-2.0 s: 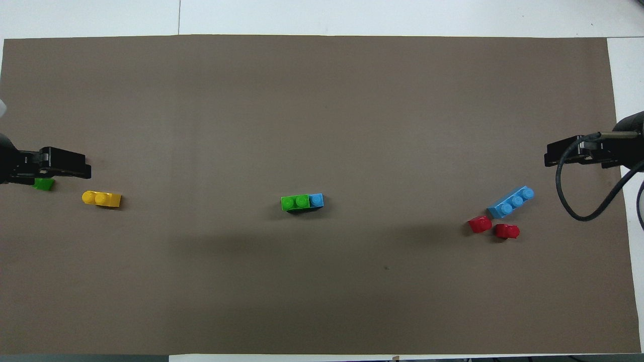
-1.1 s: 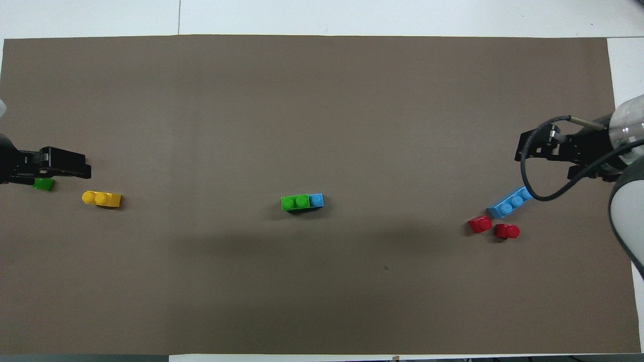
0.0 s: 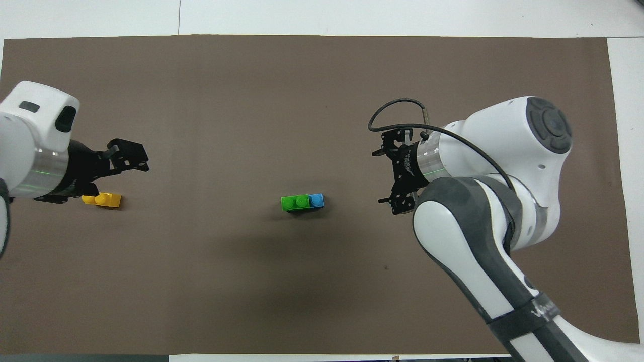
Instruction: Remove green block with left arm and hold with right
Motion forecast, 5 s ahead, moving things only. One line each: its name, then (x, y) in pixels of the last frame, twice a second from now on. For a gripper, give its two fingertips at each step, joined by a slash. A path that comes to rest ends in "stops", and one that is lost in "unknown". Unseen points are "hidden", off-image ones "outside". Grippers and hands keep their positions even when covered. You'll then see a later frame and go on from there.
green block: (295, 203) (295, 203) (295, 203) (295, 203) (295, 203) (296, 202) (297, 201) (272, 196) (223, 186) (138, 172) (132, 155)
long blue block: (303, 203) (303, 203) (303, 203) (303, 203) (303, 203) (304, 201) (305, 200) (317, 192) (340, 176) (468, 158) (477, 165)
robot's left gripper: (170, 164)/(131, 195) (234, 185)/(217, 227) (261, 180)/(264, 220) (277, 183)/(284, 221) (282, 185)/(290, 221) (282, 184)/(290, 219) (290, 192)/(293, 206) (281, 186)/(284, 200) (195, 170)/(194, 187) (135, 160)/(129, 174) (129, 143)/(124, 156)
robot's right gripper: (364, 203)/(360, 162) (344, 213)/(341, 175) (332, 213)/(329, 177) (320, 217)/(317, 182) (316, 211)/(315, 188) (316, 205)/(315, 192) (316, 205)/(315, 192) (315, 202)/(314, 190) (345, 180)/(344, 167) (479, 162)/(475, 148) (488, 168)/(484, 155)

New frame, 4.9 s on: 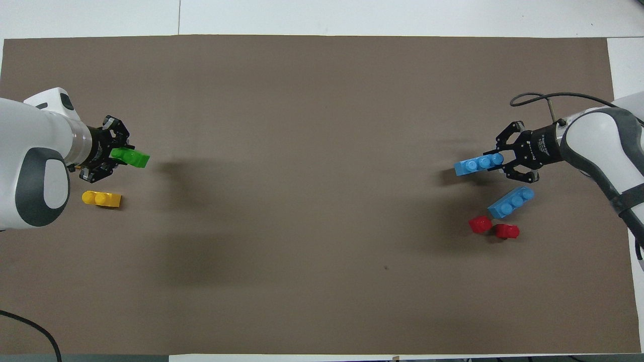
green block: (130, 157) (139, 151) stops
robot's left gripper: (128, 147)/(123, 160) (139, 141)/(133, 152) (142, 138)/(135, 151) (141, 122)/(125, 153) (108, 103)/(79, 133) (68, 124)/(18, 141) (63, 156)/(7, 163) (70, 161)/(14, 168) stops
robot's right gripper: (490, 168)/(486, 155) (484, 172)/(480, 160) (488, 179)/(480, 152) (497, 176)/(483, 139) (562, 169)/(530, 135) (618, 160)/(566, 148) (587, 158)/(533, 152) (581, 147)/(527, 144) (594, 143)/(540, 142) (599, 147)/(546, 146) (605, 150)/(552, 147)

